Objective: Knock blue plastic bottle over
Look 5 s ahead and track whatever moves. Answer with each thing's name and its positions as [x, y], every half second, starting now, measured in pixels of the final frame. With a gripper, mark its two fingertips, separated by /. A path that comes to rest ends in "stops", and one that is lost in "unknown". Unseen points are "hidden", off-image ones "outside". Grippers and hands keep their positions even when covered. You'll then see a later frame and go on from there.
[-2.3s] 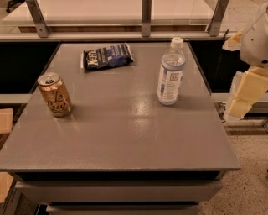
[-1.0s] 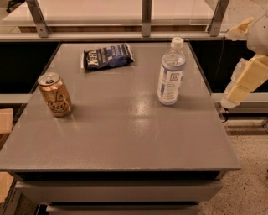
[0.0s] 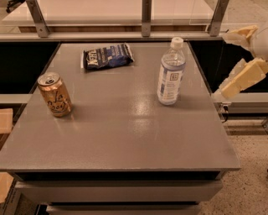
robot gripper with yellow fingers: [224, 37]/[214, 98] [214, 37]/[208, 95] [205, 39]/[203, 95] [198, 41]/[198, 95] [190, 43]/[192, 97] [181, 44]/[186, 98] [173, 45]/[181, 97] [168, 46]/[177, 93] [163, 48]/[174, 91] [159, 50]/[170, 88] [157, 54]/[165, 84]

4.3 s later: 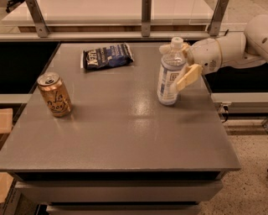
clear plastic water bottle with blue and white label: [171, 73] [169, 72] [167, 71] [165, 70] [164, 70] [164, 68] [165, 64] [164, 61] [163, 61] [163, 61] [165, 62]
robot gripper with yellow fingers: [160, 49]/[172, 89] [158, 53]/[167, 86] [155, 56]/[162, 82] [153, 59]/[158, 79] [152, 60]/[156, 78] [152, 59]/[155, 76] [153, 55]/[155, 73] [151, 53]/[154, 70] [149, 53]/[152, 70] [148, 54]/[151, 70] [150, 55]/[152, 72]

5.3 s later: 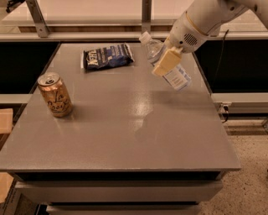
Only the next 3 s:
clear plastic water bottle with blue and white label: [166, 63] [168, 67] [168, 70] [168, 73] [168, 76] stops
robot gripper with yellow fingers: [152, 57]/[154, 73] [154, 61]/[157, 77] [156, 64]/[158, 81] [158, 67]/[159, 84] [160, 71]/[160, 87] [160, 72]/[160, 88] [160, 73]/[160, 89]

